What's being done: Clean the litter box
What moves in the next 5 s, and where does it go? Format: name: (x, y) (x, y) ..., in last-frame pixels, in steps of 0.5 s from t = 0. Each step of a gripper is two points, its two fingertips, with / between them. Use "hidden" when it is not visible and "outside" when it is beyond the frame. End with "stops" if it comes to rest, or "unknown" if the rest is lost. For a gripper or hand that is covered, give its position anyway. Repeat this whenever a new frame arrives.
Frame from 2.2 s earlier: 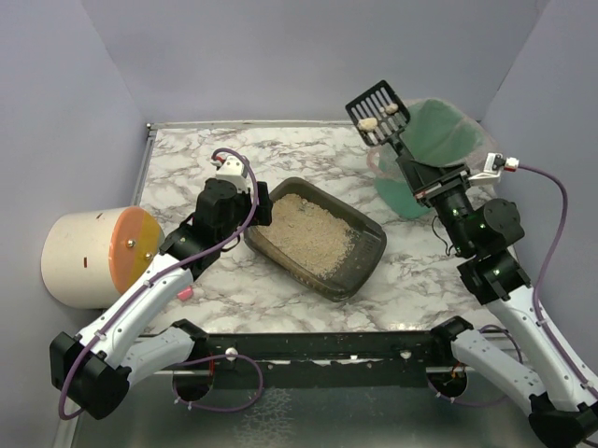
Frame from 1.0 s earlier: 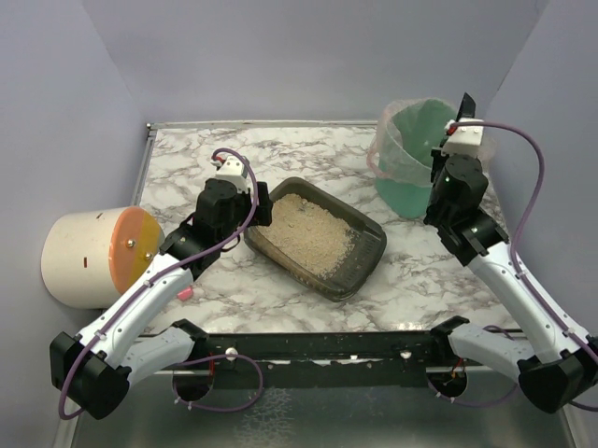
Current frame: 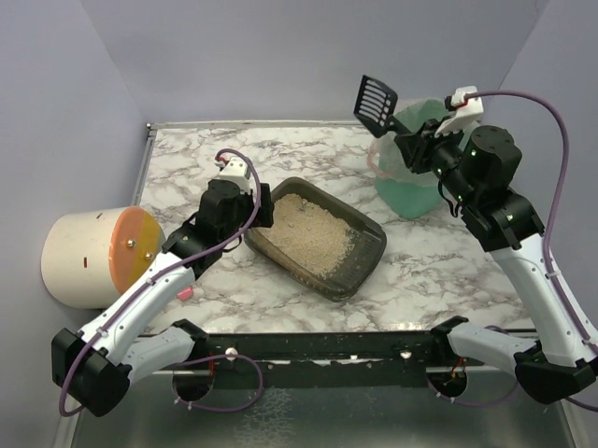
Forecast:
black slotted litter scoop: (385, 114) (344, 180) (342, 219) (336, 244) (323, 251) (311, 245) (303, 240) (298, 234) (297, 233) (299, 236) (300, 238)
robot's left gripper: (242, 201)/(273, 204) (242, 208)/(273, 210) (244, 222)/(272, 221) (249, 231)/(268, 231) (252, 231)/(266, 230) stops
robot's right gripper: (399, 136)/(404, 135) (364, 187)/(368, 186) (360, 218)/(363, 217) (352, 236)/(356, 236) (335, 247)/(338, 248) (320, 246)/(322, 249) (308, 241)/(309, 244) (303, 235)/(305, 238) (303, 235)/(304, 238) (307, 242)/(308, 244) (309, 245)/(310, 246)

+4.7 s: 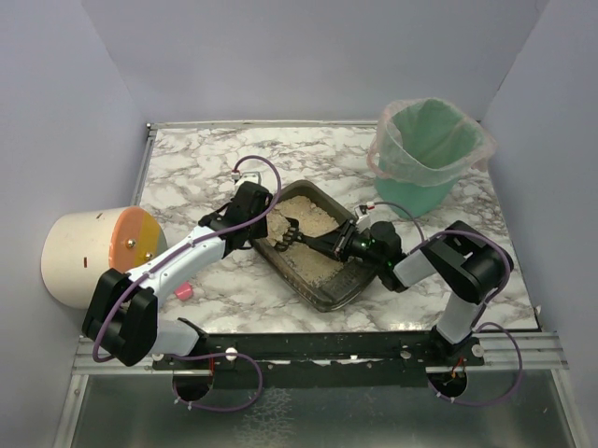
black slotted litter scoop: (299, 237) (300, 239) (302, 241) (306, 244) (307, 247) (310, 248) (314, 250) (324, 240) (329, 236) stops
dark litter box with litter: (317, 245) (317, 247) (319, 249) (323, 252) stops
robot's left gripper: (253, 228)/(264, 227) (253, 228)/(265, 227) (254, 231)/(271, 231) (252, 232)/(277, 232) (252, 233)/(277, 233) (252, 234)/(276, 233) (251, 231)/(277, 230) (251, 208)/(281, 209) (238, 191)/(273, 194) (234, 195)/(269, 199) (233, 195)/(269, 198)
robot's right gripper: (308, 243)/(309, 245) (310, 246)/(311, 247) (313, 248)/(314, 250) (318, 251)/(319, 253) (321, 253)/(322, 255) (325, 253)/(326, 255) (334, 260)/(335, 262) (347, 254)/(347, 256) (354, 253)/(355, 255) stops

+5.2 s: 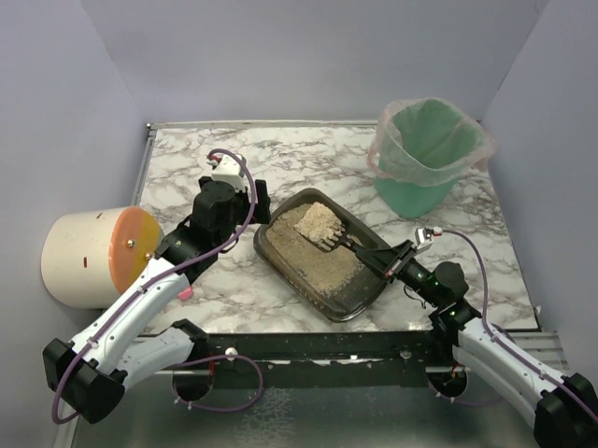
black slotted litter scoop: (331, 233) (332, 231) (334, 230) (335, 231) (334, 234) (334, 231) (333, 236) (331, 236) (333, 226) (338, 211) (364, 159)
beige litter clump: hidden hidden hidden hidden (325, 226) (330, 221) (324, 228) (320, 230) (313, 225) (316, 210) (343, 154)
robot's right gripper: (357, 252)/(357, 254) (358, 250)/(358, 251) (357, 245)/(357, 246) (360, 246)/(361, 247) (356, 247)/(356, 249) (359, 245)/(359, 247) (358, 251)/(358, 253) (356, 251)/(356, 253) (357, 245)/(357, 247) (361, 232)/(361, 233) (386, 177)/(387, 179)

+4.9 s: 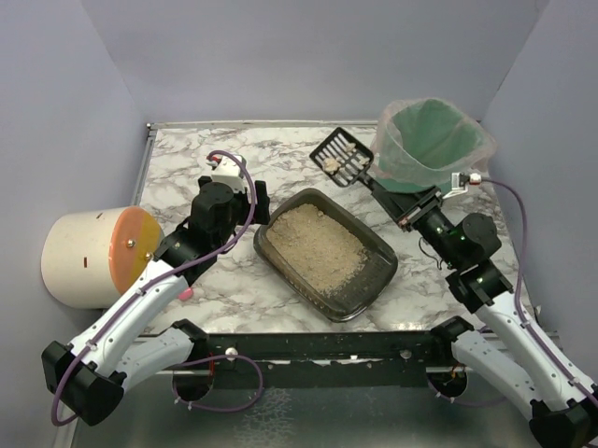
black slotted litter scoop: (352, 168) (410, 121) (453, 115) (463, 112) (458, 118) (409, 104) (375, 172) (340, 240) (329, 238) (317, 236) (304, 235)
beige litter clump: (331, 164) (392, 113) (434, 108) hidden hidden hidden hidden hidden hidden hidden hidden
robot's left gripper: (233, 194)/(268, 198) (232, 194)/(268, 197) (236, 194)/(271, 199) (240, 196)/(276, 202) (241, 195)/(276, 202) (242, 196)/(277, 203) (247, 205)/(281, 211) (252, 226)/(281, 229) (259, 231)/(270, 232) stops
robot's right gripper: (377, 190)/(378, 191) (422, 149)/(424, 152) (461, 141)/(465, 144) (454, 141)/(461, 142) (452, 139)/(458, 137) (422, 128)/(428, 127) (382, 200)/(387, 199) (362, 239)/(366, 239) (353, 237)/(357, 239) (337, 234)/(341, 235) (316, 235)/(319, 237)

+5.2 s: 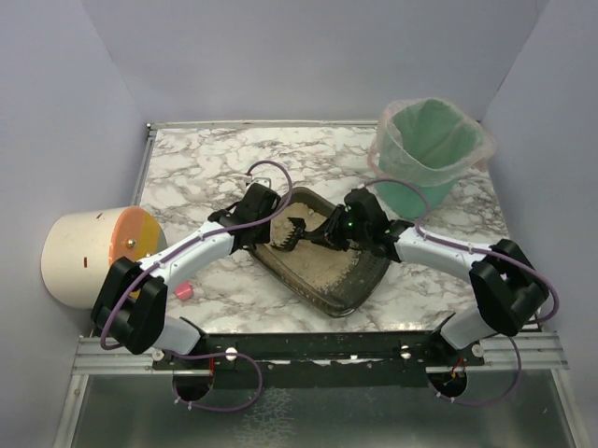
black slotted litter scoop: (297, 234) (297, 240) (299, 245) (308, 248) (325, 241) (333, 236) (335, 237) (336, 239) (335, 245) (337, 225) (362, 170)
small beige litter clump: hidden hidden hidden hidden hidden hidden hidden (330, 222) (328, 228) (330, 205) (358, 149)
robot's left gripper: (256, 234)/(266, 235) (253, 235)/(263, 235) (253, 235)/(267, 236) (248, 228)/(277, 231) (246, 213)/(279, 215) (249, 200)/(283, 202) (249, 201)/(283, 203) (249, 201)/(283, 203) (247, 203)/(281, 205) (246, 204)/(280, 206) (244, 208)/(278, 212)
robot's right gripper: (309, 238)/(312, 241) (307, 250)/(309, 252) (311, 254)/(312, 256) (325, 261)/(327, 263) (347, 265)/(348, 266) (355, 256)/(355, 258) (354, 260)/(354, 262) (357, 259)/(357, 261) (356, 265)/(356, 266) (357, 249)/(357, 251) (378, 197)/(378, 199)

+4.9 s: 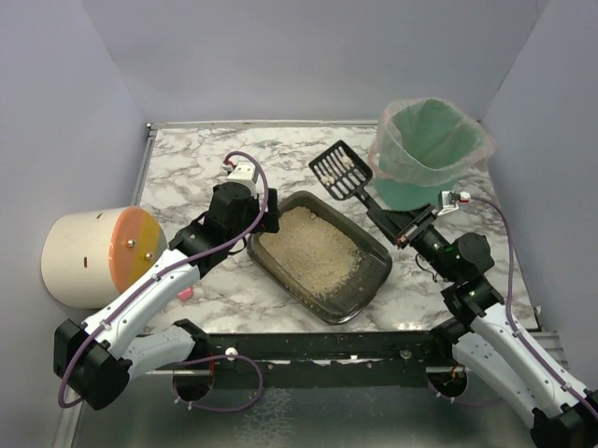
black slotted litter scoop: (350, 182) (409, 122) (458, 119) (445, 117) (425, 117) (390, 136) (363, 196) (354, 235) (358, 248) (348, 250) (322, 245)
small beige litter clump: (346, 161) (406, 105) (448, 119) hidden hidden hidden hidden hidden hidden hidden hidden
robot's left gripper: (244, 208)/(278, 212) (245, 208)/(279, 212) (248, 209)/(281, 213) (249, 208)/(282, 213) (253, 209)/(287, 215) (255, 212)/(288, 218) (253, 221)/(286, 226) (246, 228)/(276, 232) (256, 231)/(267, 233) stops
robot's right gripper: (371, 209)/(371, 210) (413, 154)/(414, 156) (449, 146)/(454, 149) (442, 154)/(448, 152) (434, 131)/(441, 130) (390, 161)/(395, 161) (380, 215)/(385, 215) (373, 245)/(377, 245) (376, 249)/(381, 249) (364, 251)/(368, 252) (333, 249)/(336, 251)

